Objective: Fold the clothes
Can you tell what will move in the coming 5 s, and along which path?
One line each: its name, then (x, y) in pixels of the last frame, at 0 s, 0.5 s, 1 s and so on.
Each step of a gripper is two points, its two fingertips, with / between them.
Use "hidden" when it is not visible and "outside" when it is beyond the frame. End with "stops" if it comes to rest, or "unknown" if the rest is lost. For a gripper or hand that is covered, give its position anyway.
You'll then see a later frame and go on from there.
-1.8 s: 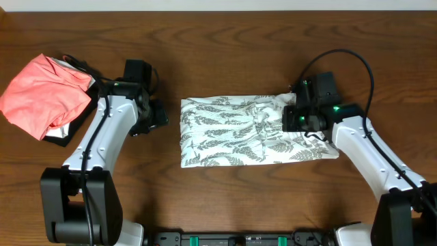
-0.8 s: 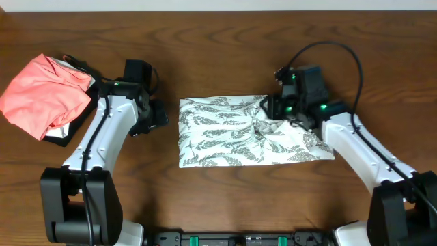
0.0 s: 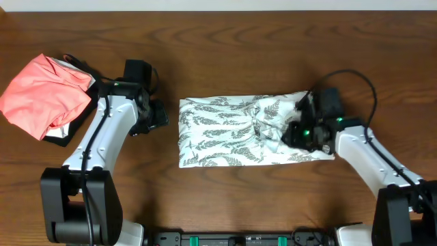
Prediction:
white fern-print garment: (255, 129) (255, 129) (255, 129) (255, 129) (255, 129) (255, 129) (255, 129) (254, 129) (249, 129) (245, 130) (209, 129)
robot's left gripper: (144, 126)/(162, 120) (143, 126)/(162, 120) (143, 126)/(162, 120) (143, 126)/(162, 120) (145, 127)/(166, 120) (154, 126)/(177, 118) (168, 131)/(189, 123) (172, 130)/(193, 123) (184, 133)/(194, 128) (185, 132)/(186, 132) (143, 131)/(144, 131)
robot's right gripper: (280, 142)/(285, 143) (271, 141)/(278, 141) (285, 83)/(289, 83) (275, 115)/(280, 116) (278, 85)/(284, 85) (271, 114)/(277, 115) (267, 123)/(273, 124) (267, 123)/(273, 124) (267, 123)/(273, 124) (265, 121)/(272, 122) (272, 96)/(280, 96)

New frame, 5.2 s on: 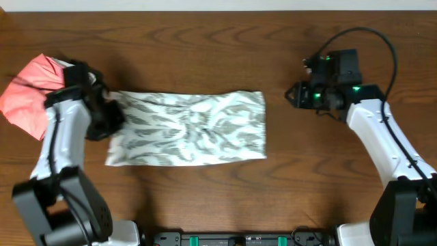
white fern-print garment: (186, 128) (147, 119) (172, 116) (188, 118) (197, 120) stops
robot's left gripper: (117, 126)/(118, 125) (89, 111)/(90, 111) (159, 92)/(160, 92) (206, 116)/(207, 116) (216, 122)/(231, 127) (193, 101)/(211, 104) (118, 102)/(137, 95) (109, 105)/(129, 96) stops
robot's right gripper: (287, 94)/(295, 96) (300, 96)/(307, 98) (299, 97)/(307, 98) (298, 97)/(306, 98) (298, 97)/(305, 98) (278, 88)/(278, 88) (206, 95)/(206, 95) (210, 115)/(210, 115) (216, 115)/(218, 116) (214, 97)/(216, 96) (202, 138)/(203, 137)

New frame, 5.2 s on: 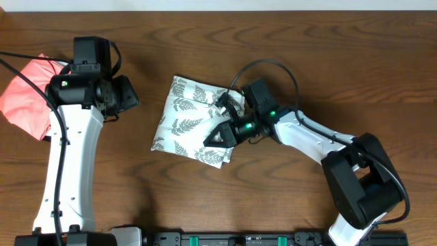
white fern-print garment: (198, 122) (197, 121) (196, 120) (196, 120) (196, 120) (195, 121) (195, 121) (194, 123) (189, 129) (185, 133) (181, 135)
robot's left gripper: (109, 104)/(130, 96) (109, 104)/(130, 96) (108, 105)/(130, 95) (108, 105)/(131, 95) (107, 107)/(132, 97) (107, 108)/(132, 97) (107, 108)/(132, 97) (108, 108)/(133, 97) (108, 108)/(133, 97) (107, 123)/(136, 111) (124, 143)/(151, 131)
robot's right gripper: (204, 144)/(206, 144) (209, 153)/(212, 153) (199, 131)/(202, 130) (217, 93)/(223, 92) (220, 107)/(225, 106) (227, 80)/(232, 78) (239, 87)/(240, 87) (231, 90)/(231, 89) (230, 115)/(233, 113) (216, 135)/(218, 133) (209, 134)/(211, 133)

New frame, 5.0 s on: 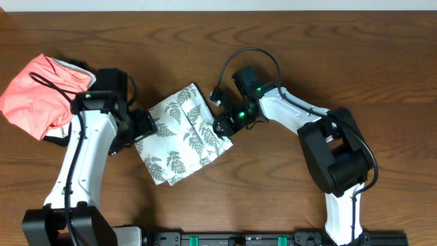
white fern-print garment: (181, 135) (181, 135) (181, 135) (181, 135) (191, 122) (223, 105) (224, 106) (225, 107) stops
robot's left gripper: (124, 143)/(151, 131) (130, 150)/(157, 138) (136, 141)/(162, 130) (123, 135)/(150, 121) (116, 139)/(143, 122) (132, 130)/(159, 115) (150, 114)/(176, 104) (161, 110)/(184, 101) (170, 112)/(189, 103) (183, 114)/(203, 107) (209, 112)/(228, 107)
robot's right gripper: (209, 134)/(211, 133) (213, 133)/(215, 132) (209, 117)/(212, 114) (179, 143)/(181, 140) (198, 127)/(201, 125) (224, 112)/(227, 112) (221, 107)/(228, 105) (229, 109)/(235, 108) (231, 113)/(237, 112) stops

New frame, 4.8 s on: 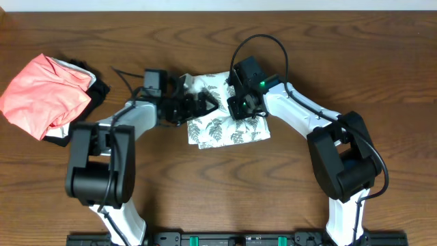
white fern-print garment: (226, 109) (230, 109) (232, 110) (217, 104) (163, 77) (80, 59) (49, 61) (46, 76) (44, 87) (41, 94) (40, 96)
robot's left gripper: (200, 113)/(219, 107) (213, 112)/(227, 109) (218, 115)/(219, 114) (209, 108)/(210, 108) (154, 73)/(156, 73) (67, 53)/(68, 52) (43, 60)/(45, 59) (34, 76)/(35, 74) (23, 102)/(30, 92) (10, 129)/(26, 107) (1, 136)/(21, 108)
robot's right gripper: (231, 114)/(237, 112) (232, 114)/(237, 113) (231, 114)/(237, 113) (258, 75)/(266, 74) (282, 78)/(290, 76) (282, 80)/(290, 78) (282, 82)/(290, 81) stops

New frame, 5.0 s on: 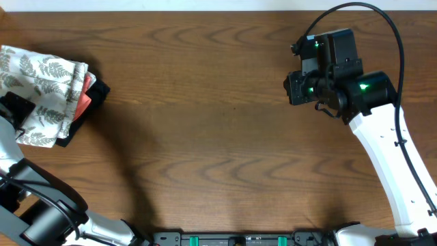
robot's left gripper: (1, 136)/(21, 108) outside (11, 85)/(11, 85) (51, 83)/(52, 83) (45, 81)/(60, 80) (29, 70)/(61, 66) (55, 62)/(95, 56) (91, 77)/(127, 71) (92, 126)/(134, 123) (96, 139)/(138, 137) (96, 139)/(138, 137)
robot's right gripper: (284, 84)/(293, 83) (285, 83)/(293, 81) (285, 84)/(294, 82) (285, 84)/(294, 82) (285, 84)/(294, 83) (273, 80)/(304, 74) (285, 48)/(322, 43) (303, 67)/(340, 66) (316, 108)/(358, 104) (313, 170)/(350, 169) (315, 173)/(352, 172)

